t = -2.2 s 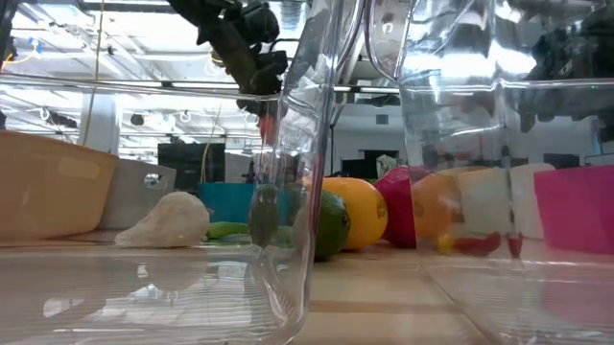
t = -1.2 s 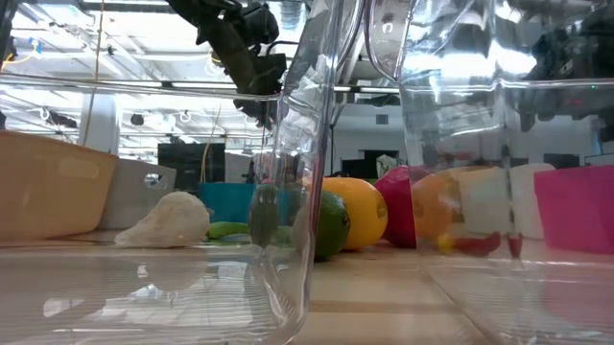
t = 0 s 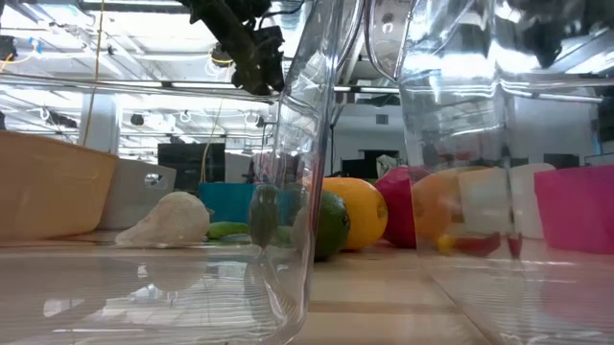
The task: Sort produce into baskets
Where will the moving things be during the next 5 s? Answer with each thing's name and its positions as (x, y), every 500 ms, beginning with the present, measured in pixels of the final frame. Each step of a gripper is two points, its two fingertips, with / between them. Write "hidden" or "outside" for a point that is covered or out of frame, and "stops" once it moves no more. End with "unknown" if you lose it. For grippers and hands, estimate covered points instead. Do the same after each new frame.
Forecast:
robot's left gripper: (275, 103)/(288, 96) (273, 106)/(286, 99) (273, 107)/(286, 99) (273, 107)/(286, 99) (273, 107)/(286, 99) (273, 107)/(287, 99) (273, 107)/(286, 99) (274, 101)/(286, 93) (267, 70)/(278, 55) (252, 56)/(255, 34) (236, 53)/(231, 22)
robot's right gripper: outside/(509, 37) outside/(592, 46) outside outside outside outside outside outside outside (420, 37)/(419, 55) (318, 96)/(331, 102)

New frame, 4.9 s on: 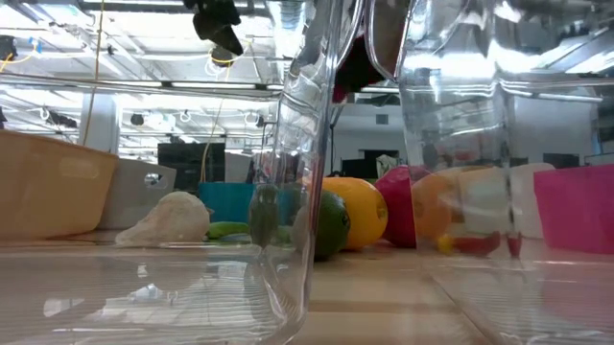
clear plastic bin: (149, 196) (149, 196) (149, 196) (149, 196) (149, 196) (149, 196) (156, 195) (184, 192) stops
clear plastic bin: (514, 172) (514, 172) (514, 172) (514, 172) (514, 172) (514, 172) (519, 171) (539, 165) stops
robot's left gripper: (240, 53)/(237, 25) (205, 49)/(192, 8) (117, 23)/outside outside outside outside outside outside outside outside outside
robot's right gripper: (330, 84)/(340, 91) (293, 119)/(309, 123) (292, 140)/(310, 143) (290, 139)/(312, 142) (288, 136)/(311, 140) (302, 79)/(322, 89) outside/(343, 18) outside outside outside outside

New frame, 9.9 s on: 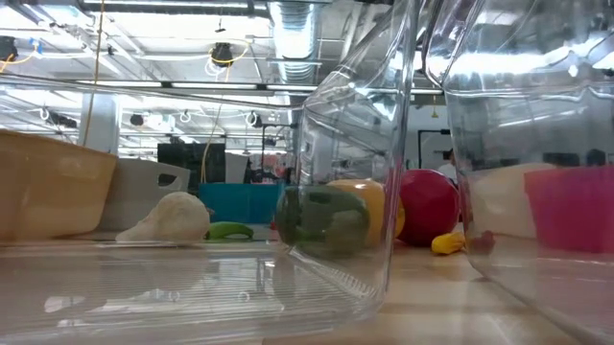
clear plastic bin: (196, 194) (196, 194) (196, 194) (196, 194) (196, 194) (196, 194) (196, 194) (196, 194) (196, 194) (213, 195) (215, 195)
robot's left gripper: outside outside outside (35, 54)/(39, 45) outside (89, 92)/(96, 79) (225, 91)/(247, 63) (215, 174)/(229, 158) (192, 192)/(200, 176) (173, 212)/(172, 199) (186, 214)/(188, 209)
robot's right gripper: outside outside outside/(356, 2) (373, 8)/(373, 32) (413, 26)/(406, 51) (440, 49)/(431, 75) (442, 54)/(426, 81) (451, 56)/(428, 83) (454, 49)/(428, 79) stops

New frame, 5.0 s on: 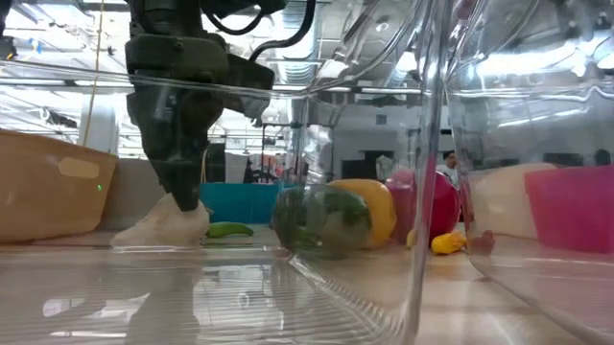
white garlic bulb: (169, 221) (169, 221) (166, 223) (175, 209) (197, 147) (123, 112) (46, 105) hidden hidden hidden hidden
robot's left gripper: (186, 214)/(188, 209) (188, 217)/(191, 214) (186, 217)/(187, 215) (192, 210)/(192, 208) (228, 139)/(227, 134) (155, 101)/(149, 100) (42, 109)/(29, 108) (21, 119)/(5, 119) (17, 119)/outside (30, 121)/(1, 121) (118, 125)/(99, 120)
robot's right gripper: (452, 46)/(426, 76) (452, 46)/(426, 76) (452, 46)/(426, 77) (452, 46)/(426, 77) (452, 46)/(426, 76) (452, 46)/(426, 76) (451, 45)/(426, 76) (451, 45)/(426, 76) (451, 45)/(426, 76) (451, 45)/(426, 76) (457, 22)/(436, 72)

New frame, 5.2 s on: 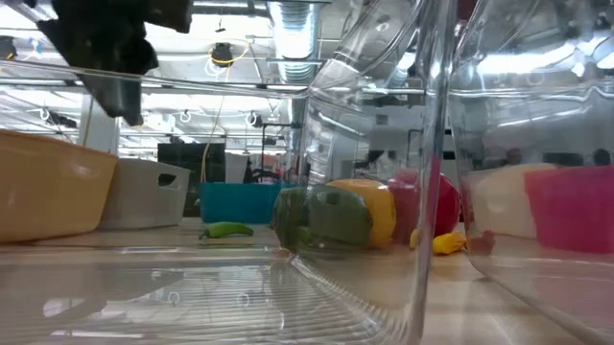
round red fruit: hidden hidden hidden hidden hidden (352, 118) (288, 113) (284, 152) (272, 174) hidden hidden
robot's left gripper: (136, 125)/(119, 118) (191, 115)/(181, 106) (194, 115)/(183, 106) (197, 114)/(186, 107) (198, 113)/(188, 107) (201, 112)/(195, 104) (207, 109)/(202, 100) (215, 105)/(209, 97) (214, 106)/(219, 95) (226, 105)/(231, 99) (265, 77)/(265, 60)
robot's right gripper: (423, 18)/(414, 69) (397, 117)/(403, 137) (401, 161)/(413, 173) (418, 205)/(428, 208) (417, 191)/(427, 198) (335, 89)/(352, 114) (281, 100)/(301, 118) (277, 135)/(298, 150) (271, 124)/(297, 148) (269, 93)/(292, 116) outside

